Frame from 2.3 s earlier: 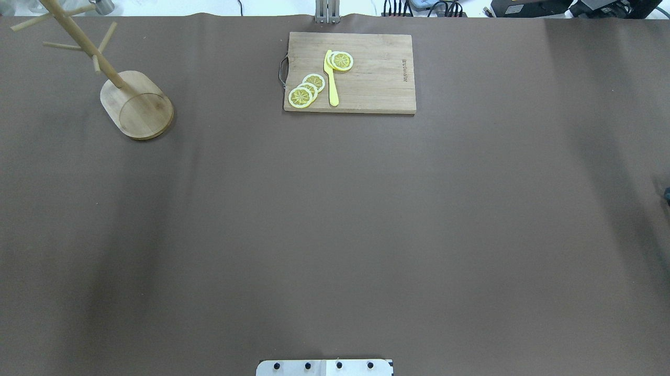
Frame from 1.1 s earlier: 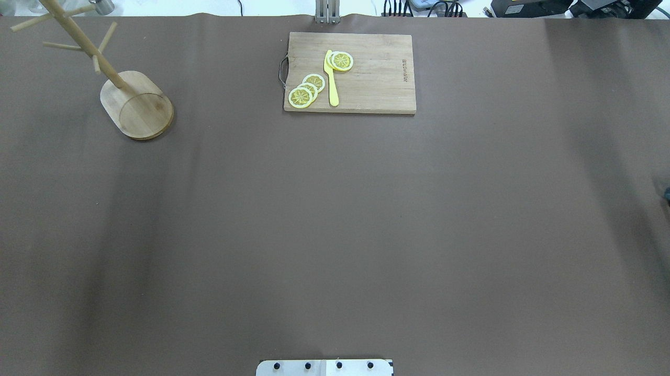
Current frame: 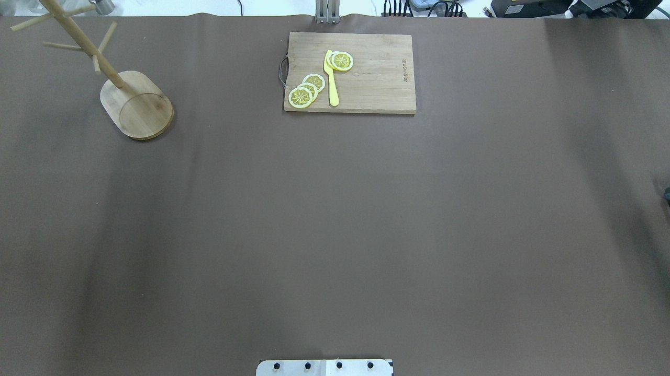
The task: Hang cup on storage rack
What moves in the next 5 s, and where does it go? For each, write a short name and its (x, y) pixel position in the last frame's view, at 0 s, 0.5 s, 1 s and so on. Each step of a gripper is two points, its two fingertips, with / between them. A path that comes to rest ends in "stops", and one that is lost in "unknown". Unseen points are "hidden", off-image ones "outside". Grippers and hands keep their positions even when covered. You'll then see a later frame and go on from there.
blue mug with yellow interior: (668, 195) (668, 195) (668, 195) (668, 195) (668, 195) (668, 195) (668, 195) (667, 194) (663, 157) (606, 111) (494, 80)
robot's right gripper: outside outside outside outside outside outside outside outside outside outside (521, 68)/(523, 68)

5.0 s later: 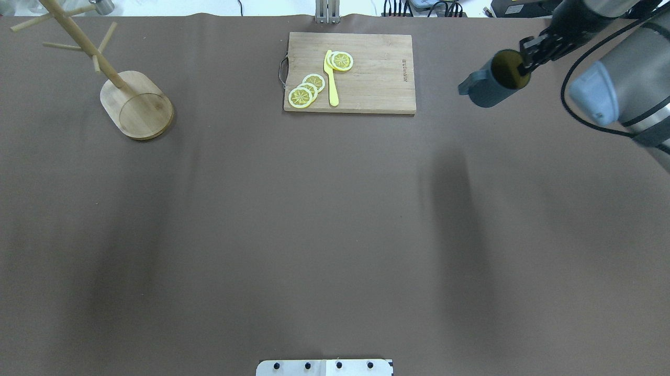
blue mug with yellow interior: (496, 79) (458, 100) (403, 136) (353, 163) (322, 171) (313, 172) stops
robot's left gripper: outside outside outside outside outside outside outside outside outside/(3, 137) (102, 106)/(134, 126) (185, 107)/(205, 131)
robot's right gripper: (527, 66)/(529, 65) (477, 90)/(479, 89) (422, 118)/(424, 118) (368, 152)/(369, 151) (336, 159)/(338, 158) (328, 159)/(330, 158) (312, 137)/(343, 126) (354, 84)/(393, 79) (426, 66)/(464, 65) (519, 59)/(557, 57) (602, 49)/(644, 48)

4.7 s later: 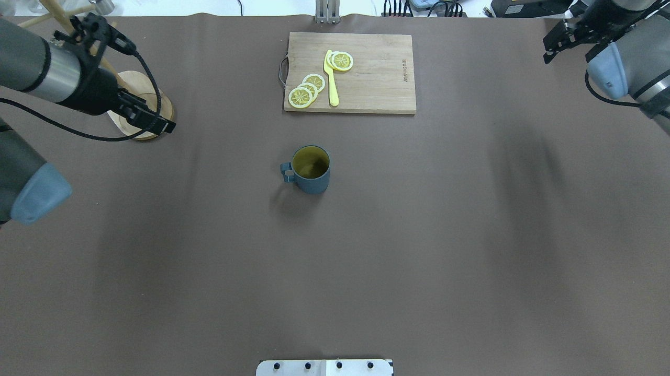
blue mug with yellow interior: (309, 170) (309, 170) (309, 170) (309, 170) (309, 170) (310, 169) (305, 160) (283, 141) (262, 123) (196, 83) (155, 63)
robot's left gripper: (144, 105)/(171, 127) (204, 113)/(222, 139) (240, 139)/(255, 168) (267, 149)/(282, 180) (278, 154)/(293, 184) (281, 154)/(295, 181) (289, 164)/(294, 173) (296, 161)/(301, 167) (266, 145)/(272, 148) (175, 105)/(182, 105) (135, 85)/(140, 81)
robot's right gripper: (548, 55)/(588, 55) (635, 46)/outside outside outside outside outside outside outside outside outside outside

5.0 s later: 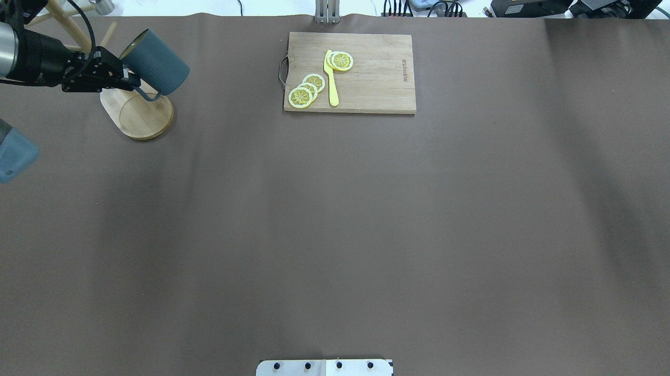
blue mug with yellow interior: (155, 64) (154, 46) (132, 34) (136, 36) (140, 30) (136, 14) (126, 5) (118, 6) (110, 7) (99, 7) (92, 7)
robot's left gripper: (134, 86)/(140, 82) (141, 73)/(144, 67) (124, 62)/(123, 53) (128, 66)/(123, 56) (140, 60)/(134, 50) (140, 39)/(133, 29) (131, 24)/(125, 15) (123, 28)/(117, 18) (116, 26)/(109, 17) (99, 21)/(90, 11) (96, 23)/(87, 13)

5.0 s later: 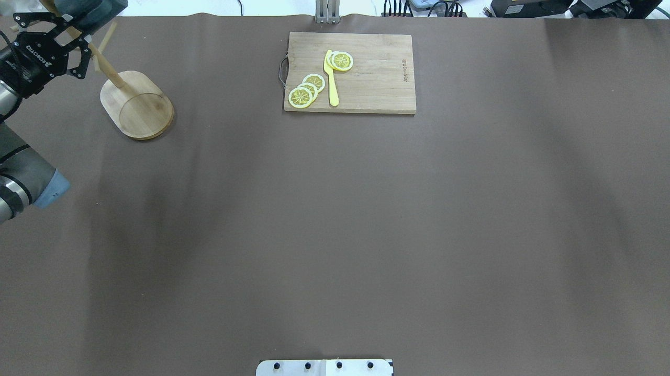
blue mug with yellow interior: (92, 7) (91, 8) (95, 16) stops
robot's left gripper: (96, 23)/(87, 13) (94, 21)/(84, 12) (95, 23)/(80, 9) (100, 38)/outside (78, 45)/(30, 4) (40, 57)/outside outside outside outside outside outside

